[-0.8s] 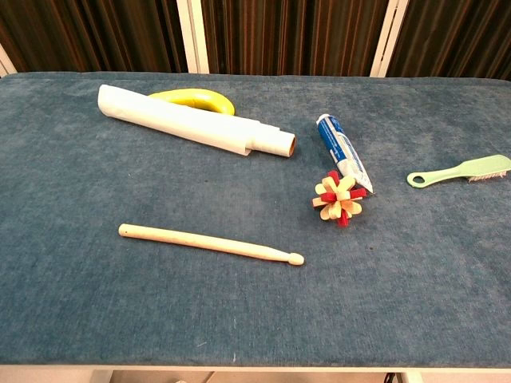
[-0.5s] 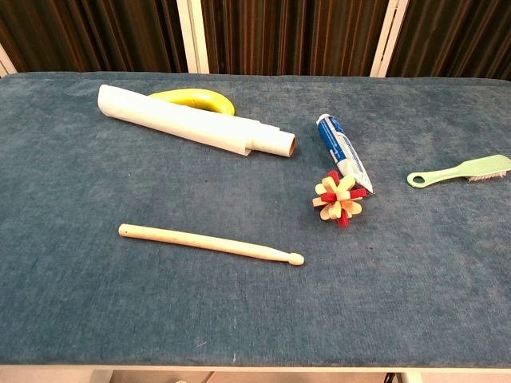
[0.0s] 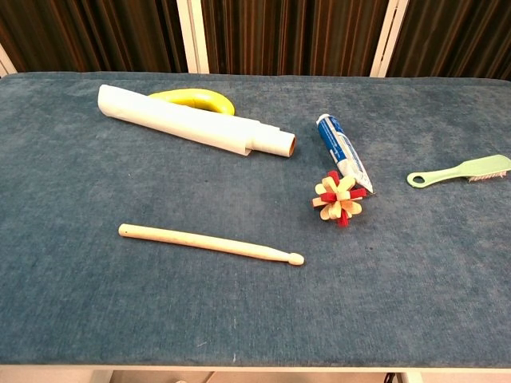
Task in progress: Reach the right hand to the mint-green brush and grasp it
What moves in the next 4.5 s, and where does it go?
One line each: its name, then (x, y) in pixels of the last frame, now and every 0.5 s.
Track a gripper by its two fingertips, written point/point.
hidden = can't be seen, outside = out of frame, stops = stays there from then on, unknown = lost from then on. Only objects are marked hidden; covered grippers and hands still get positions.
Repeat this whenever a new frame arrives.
mint-green brush: (463, 170) (463, 170) (463, 170) (463, 170) (463, 170) (463, 170) (463, 170) (459, 163) (431, 110) (397, 45)
black two-finger gripper: outside outside outside (448, 159)/(460, 172) (447, 166)/(456, 177) (445, 168)/(452, 178) (444, 168)/(450, 179) (443, 161)/(448, 171) (415, 105)/(423, 116) (380, 37)/(391, 49)

